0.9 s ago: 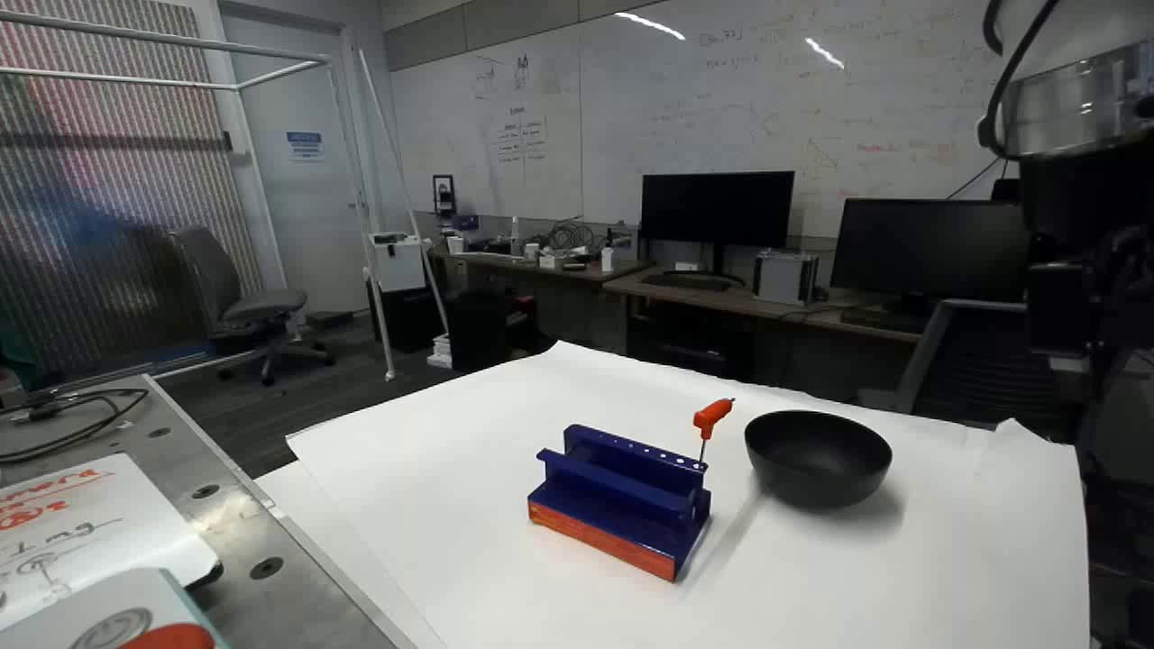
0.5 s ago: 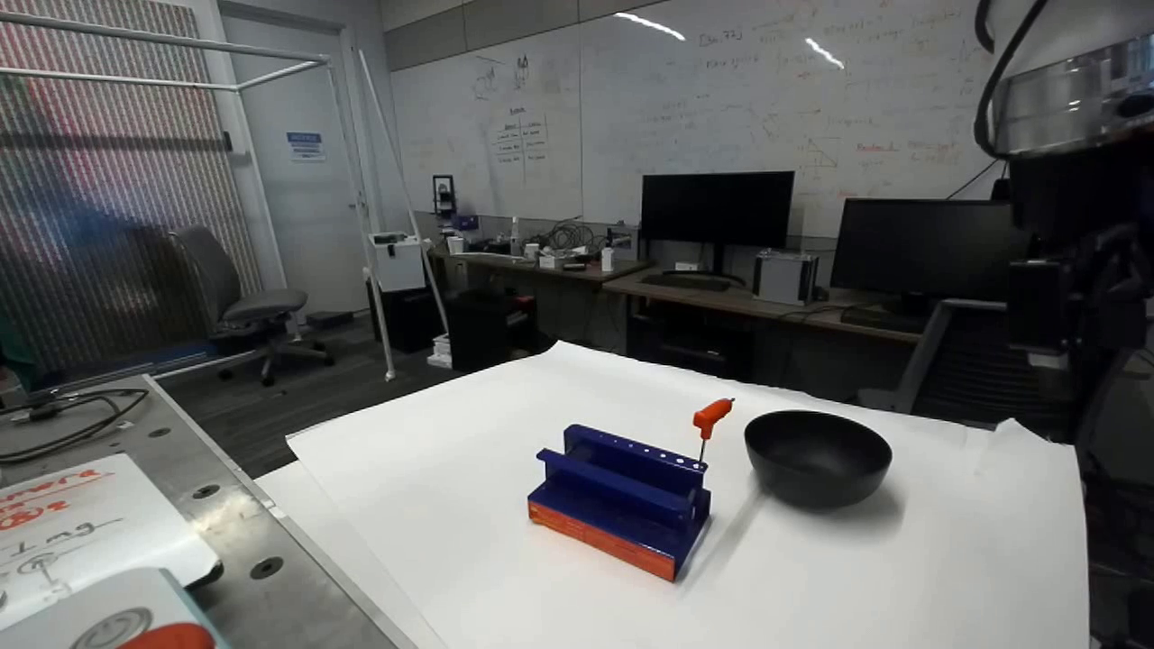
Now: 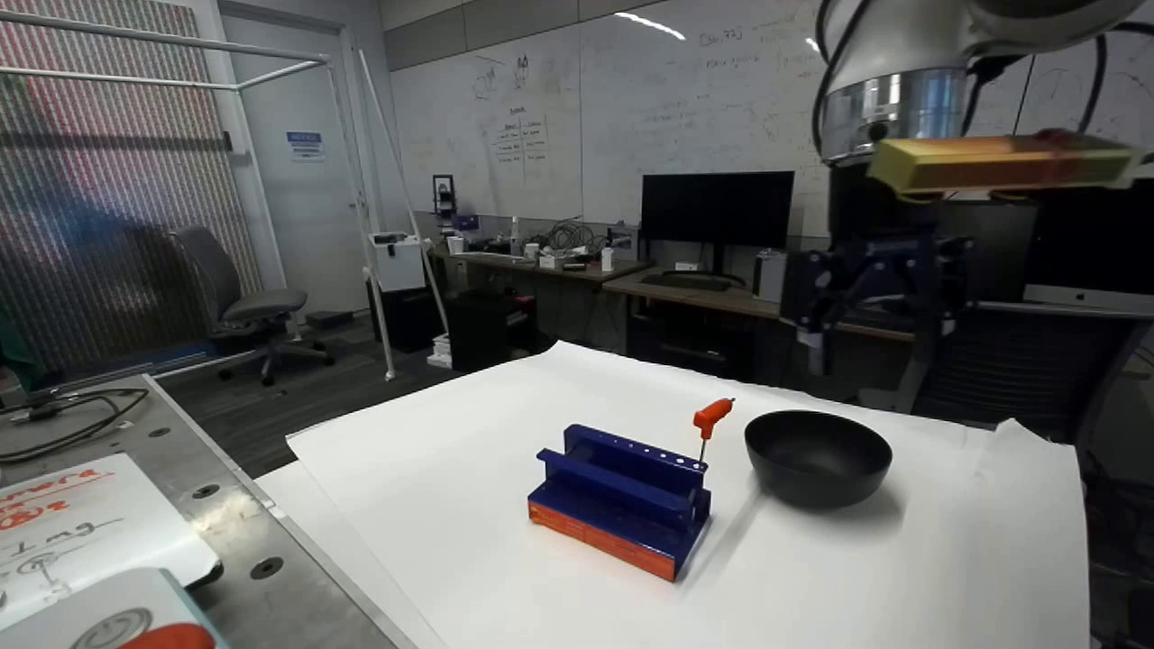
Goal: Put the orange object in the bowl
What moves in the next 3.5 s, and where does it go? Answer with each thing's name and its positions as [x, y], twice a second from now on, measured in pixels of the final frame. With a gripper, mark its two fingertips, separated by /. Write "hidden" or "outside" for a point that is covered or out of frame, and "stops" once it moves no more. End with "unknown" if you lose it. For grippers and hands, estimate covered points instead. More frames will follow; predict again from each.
orange-handled hex key: [710, 424] [710, 424] [710, 413] [709, 401] [734, 378] [829, 323] [837, 385] [807, 435]
gripper: [923, 364]/[827, 376] [773, 388]/[687, 376] [746, 434]/[686, 423] [714, 442]/[697, 439] [733, 378]/[716, 375] [855, 313]/[836, 316] [855, 396]/[839, 401] [842, 432]/[808, 442]

